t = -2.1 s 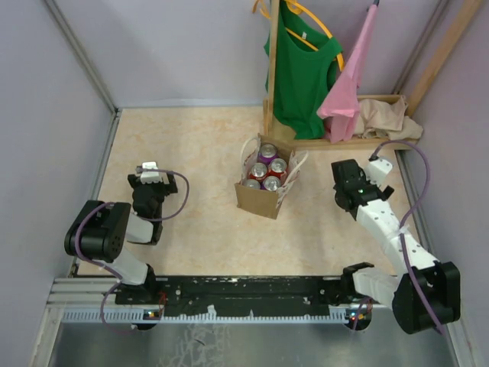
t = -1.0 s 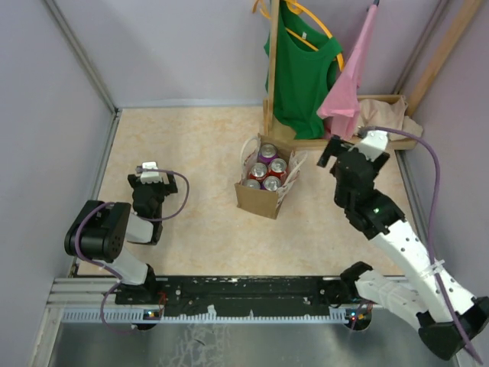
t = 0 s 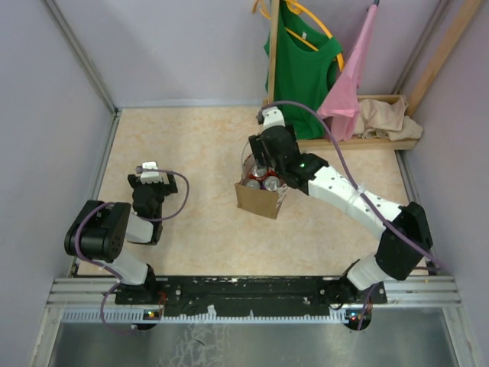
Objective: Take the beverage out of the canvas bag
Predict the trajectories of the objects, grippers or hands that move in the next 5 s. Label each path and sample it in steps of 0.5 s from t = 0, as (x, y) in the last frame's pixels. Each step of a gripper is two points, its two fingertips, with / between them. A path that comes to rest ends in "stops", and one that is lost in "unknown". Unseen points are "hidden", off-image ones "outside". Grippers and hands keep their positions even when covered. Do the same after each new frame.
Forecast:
red soda can: (277, 172) (277, 172) (277, 172) (277, 172) (277, 172) (277, 172) (277, 172) (277, 172) (277, 166) (283, 143) (318, 135)
robot's right gripper: (259, 153)/(283, 145) (267, 159)/(291, 153) (265, 169)/(287, 164) (269, 167)/(291, 164) (271, 164)/(295, 163) (267, 165)/(290, 164) (266, 165)/(287, 164) (267, 169)/(287, 168) (267, 169)/(287, 167) (269, 133)/(291, 131) (304, 117)/(330, 118)

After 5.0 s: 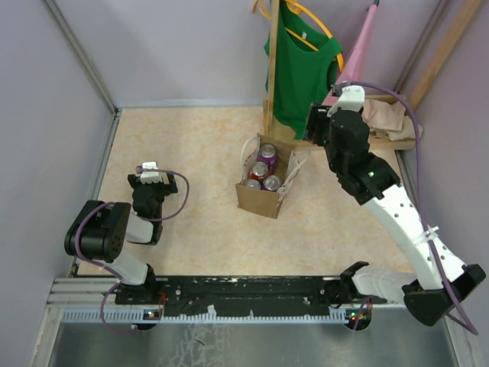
red soda can: (321, 135) (333, 176) (319, 208) stops
robot's right gripper: (308, 118)/(334, 119) (331, 165)/(356, 170) (313, 203)/(334, 207) (307, 197)/(328, 201) (305, 198)/(330, 203) (306, 170)/(337, 177) (280, 128)/(316, 127) (252, 156)/(281, 147) (255, 184)/(282, 172) (263, 192)/(289, 178) (261, 196)/(284, 180)

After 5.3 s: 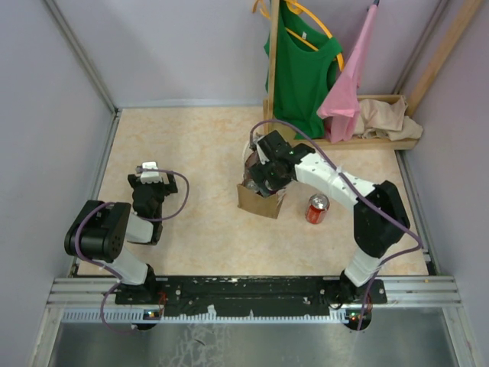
purple soda can: (271, 190) (271, 190) (276, 180) hidden hidden (296, 214) (289, 211) (289, 218) stops
robot's right gripper: (263, 194)/(285, 180) (264, 193)/(280, 183) (267, 185)/(285, 176) (258, 152)/(281, 142) (277, 182)/(302, 171) (286, 216)/(308, 208) (279, 209)/(300, 205) (278, 217)/(299, 211) (276, 219)/(302, 213) (271, 202)/(299, 196) (255, 157)/(283, 148)

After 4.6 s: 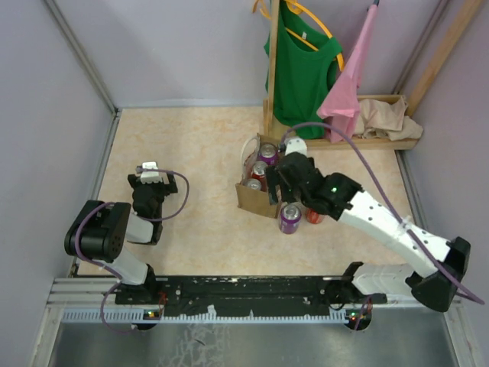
purple soda can: (253, 191) (253, 191) (253, 191) (253, 191) (253, 191) (253, 191) (253, 191) (263, 179) (270, 170) (289, 189) (311, 224)
robot's right gripper: (269, 192)/(297, 186) (251, 157)/(276, 149) (251, 166)/(267, 162) (241, 185)/(269, 178) (239, 190)/(267, 182) (241, 191)/(262, 186) (242, 191)/(262, 187) (248, 177)/(269, 170) (254, 159)/(277, 150) (273, 189)/(297, 180) (300, 219)/(324, 214)

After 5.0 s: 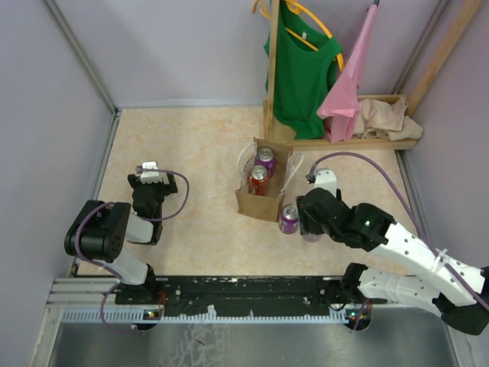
purple soda can: (313, 227) (310, 235) stops
red soda can: (259, 180) (259, 180) (259, 180) (259, 180) (259, 180) (259, 180) (259, 180) (259, 180) (261, 177) (264, 164) hidden
robot's right gripper: (300, 220)/(324, 216) (299, 227)/(321, 226) (294, 228)/(325, 229) (284, 173)/(317, 172) (254, 159)/(273, 154) (244, 174)/(272, 166) (246, 179)/(273, 173) (249, 179)/(269, 175) (251, 180)/(271, 175) (248, 156)/(271, 149) (238, 203)/(259, 188)

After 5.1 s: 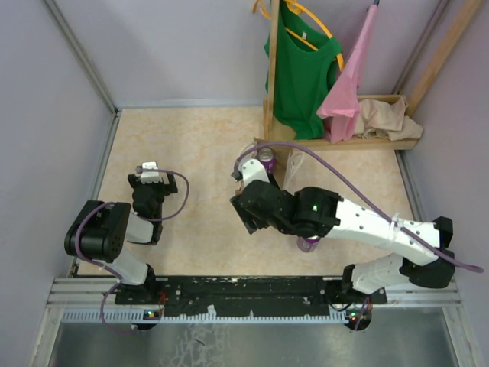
brown canvas bag: (264, 180) (264, 180) (264, 180) (264, 180) (264, 180) (264, 180) (263, 179) (262, 172) (261, 166) stops
purple soda can: (265, 162) (265, 162) (265, 162) hidden hidden (265, 163) (265, 162) (263, 157) (261, 149) hidden hidden
robot's right gripper: (244, 216)/(265, 201) (265, 240)/(285, 229) (265, 244)/(285, 235) (260, 242)/(289, 230) (245, 179)/(272, 168) (258, 158)/(274, 154) (254, 166)/(280, 161) (256, 163)/(273, 160) (252, 151)/(270, 147) (248, 141)/(268, 135) (241, 162)/(264, 150)

